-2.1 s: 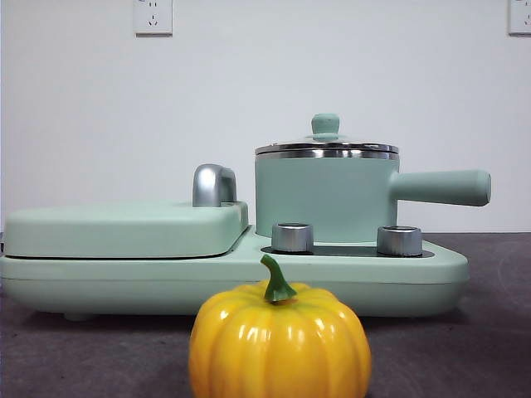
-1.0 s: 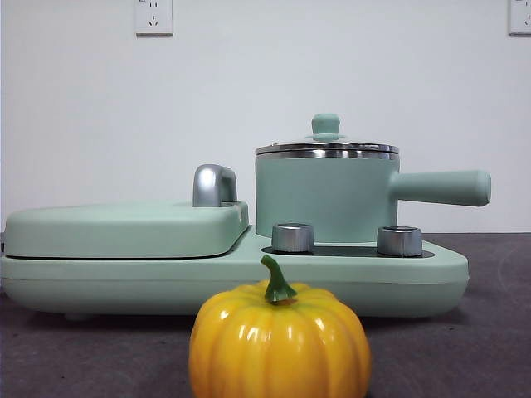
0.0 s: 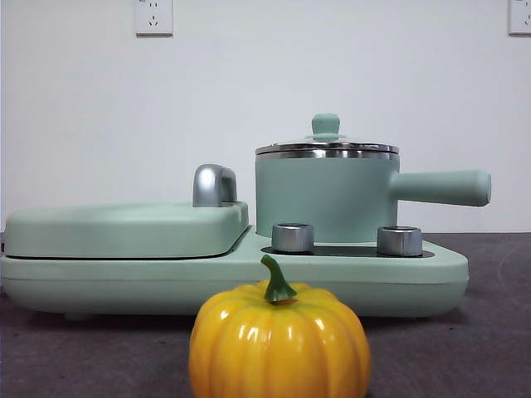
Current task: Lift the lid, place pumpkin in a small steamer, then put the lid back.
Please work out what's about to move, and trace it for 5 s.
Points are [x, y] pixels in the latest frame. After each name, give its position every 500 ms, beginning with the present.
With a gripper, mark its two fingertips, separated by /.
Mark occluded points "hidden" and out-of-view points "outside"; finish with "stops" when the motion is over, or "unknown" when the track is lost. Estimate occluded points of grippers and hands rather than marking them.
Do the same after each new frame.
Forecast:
glass lid with green knob: [327, 140] [327, 140] [327, 140] [327, 140] [327, 140] [327, 140] [327, 140] [326, 125] [269, 69] [193, 18] [161, 9]
left gripper: outside outside [214, 36]/[264, 0] [269, 73]/[323, 41] [300, 110]/[355, 88] [304, 132]/[358, 122] [317, 136]/[349, 131] [320, 116]/[347, 111] [264, 52]/[289, 46] outside outside
right gripper: outside outside outside outside outside outside outside outside [353, 0]/[417, 40] [280, 49]/[366, 102] [203, 176]/[324, 207]

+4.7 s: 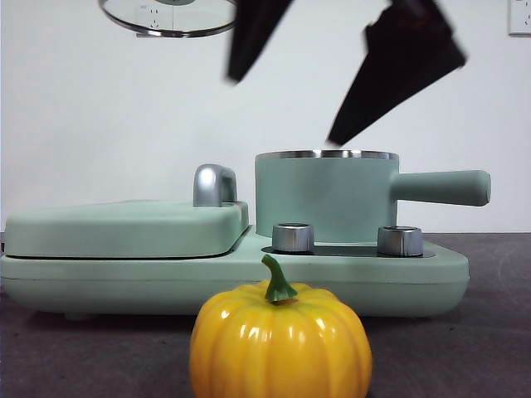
glass lid with green knob: [170, 5] [156, 12] [156, 12] [153, 14] [141, 17] [134, 22] stops
yellow-orange pumpkin: [280, 343] [280, 343] [280, 343] [281, 343] [309, 238] [328, 111] [320, 114] [314, 169] hidden hidden hidden
right gripper: [232, 81]/[332, 143] [184, 236]/[319, 248] [192, 353]/[328, 316] [205, 386]/[330, 348] [249, 273]/[351, 253] [284, 124]/[363, 127] [284, 122]/[351, 127] [281, 175]/[344, 180] [282, 201]/[343, 205] [280, 206]/[345, 208] [272, 176]/[338, 179]

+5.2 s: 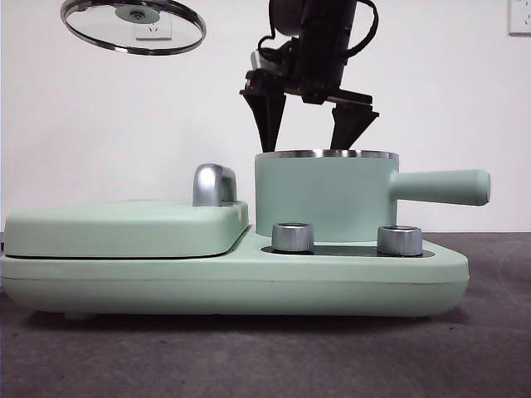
glass lid with green knob: [134, 23] [134, 23] [159, 21] [253, 54] [313, 98] [329, 128] [332, 131] [331, 136] [329, 137] [331, 135] [335, 133]
left gripper: outside outside outside [249, 38]/[275, 31] [309, 85]/[337, 78] [323, 116]/[351, 110] [326, 122]/[355, 116] [325, 131]/[353, 127] [323, 133]/[351, 129] [327, 131]/[354, 128] [332, 130]/[359, 127]
right gripper: [269, 159]/[334, 163] [271, 114]/[335, 124] outside outside outside outside outside outside outside outside outside

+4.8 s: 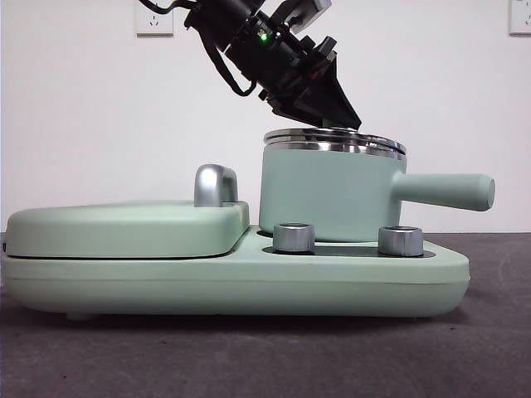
glass lid with green knob: [335, 133] [336, 133] [330, 138] stops
left gripper: [332, 129]/[359, 126] [332, 131]/[359, 127] [319, 135]/[357, 131] [237, 63]/[284, 58] [88, 40]/[123, 5] outside outside outside outside outside outside

